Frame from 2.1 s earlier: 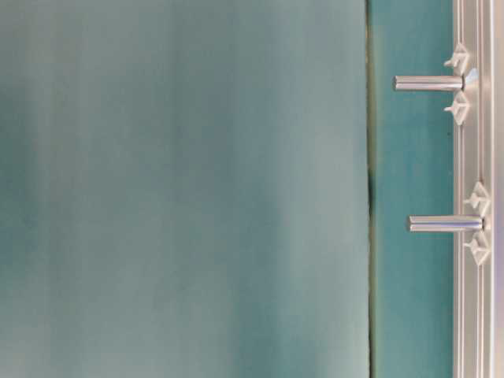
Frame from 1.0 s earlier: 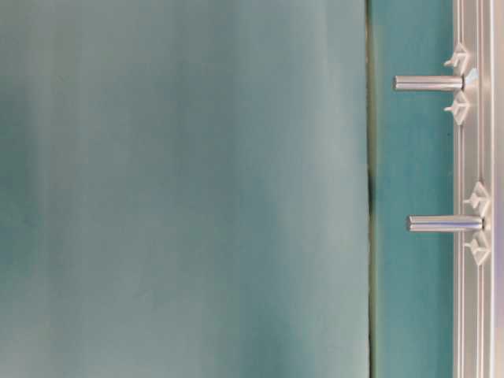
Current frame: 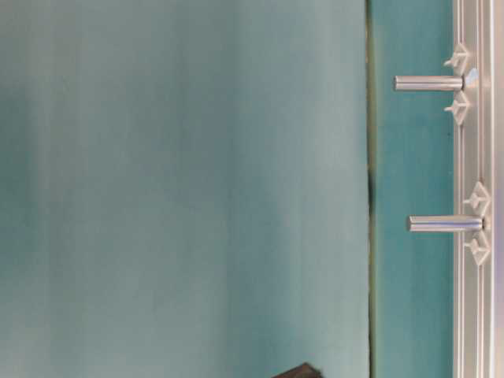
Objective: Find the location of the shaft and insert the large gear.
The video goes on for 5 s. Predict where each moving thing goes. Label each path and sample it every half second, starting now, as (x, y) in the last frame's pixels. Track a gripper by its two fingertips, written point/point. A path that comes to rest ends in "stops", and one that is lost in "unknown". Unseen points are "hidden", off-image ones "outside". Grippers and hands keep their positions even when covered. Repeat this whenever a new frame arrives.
robot's left gripper: (289, 376)/outside (334, 345)/(335, 348) (417, 324)/(420, 327) (467, 305)/(470, 308) (498, 292)/(502, 295) outside outside outside outside outside outside

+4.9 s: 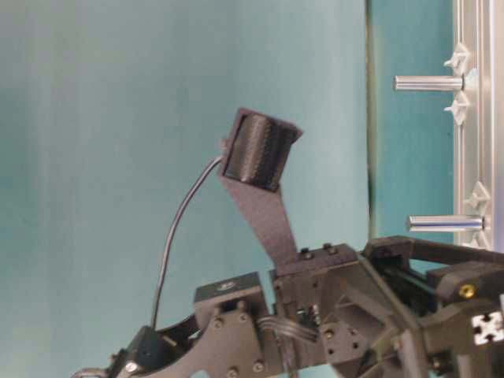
large blue gear: hidden hidden hidden hidden hidden hidden hidden (495, 236) (448, 218) (368, 197) (295, 169)
robot's left gripper: outside outside outside outside outside outside outside (485, 233)/outside (382, 202)/(419, 211) (306, 181)/(325, 191) (242, 153)/(248, 157)

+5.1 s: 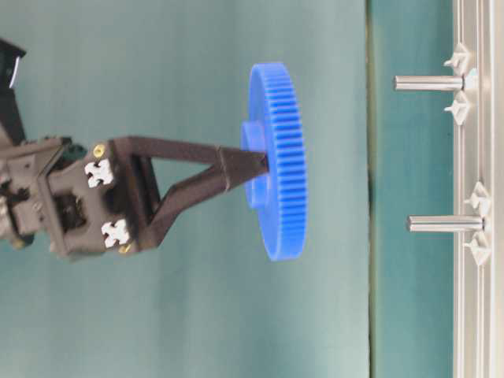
large blue gear: (276, 161) (304, 126) (337, 100) (363, 85) (378, 79) (387, 77) (391, 78) stops
robot's left gripper: (243, 147)/(250, 150) (258, 110)/(270, 111) (296, 87)/(314, 85) (317, 74)/(339, 71) (337, 68)/(363, 65) (347, 69)/(374, 65) (354, 75)/(381, 70) (351, 77)/(378, 74) stops

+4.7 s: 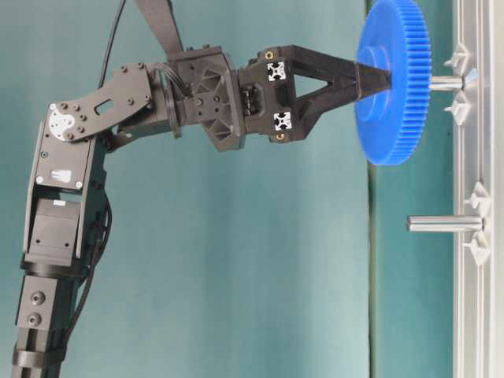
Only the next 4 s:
large blue gear: (393, 80) (393, 80) (396, 80) (426, 80) (447, 81) stops
robot's left gripper: (351, 78)/(377, 76) (350, 76)/(376, 74) (345, 79)/(377, 71) (341, 78)/(372, 69) (329, 70)/(357, 59) (324, 67)/(352, 54) (326, 66)/(354, 54) (309, 64)/(334, 50) (307, 64)/(331, 51)

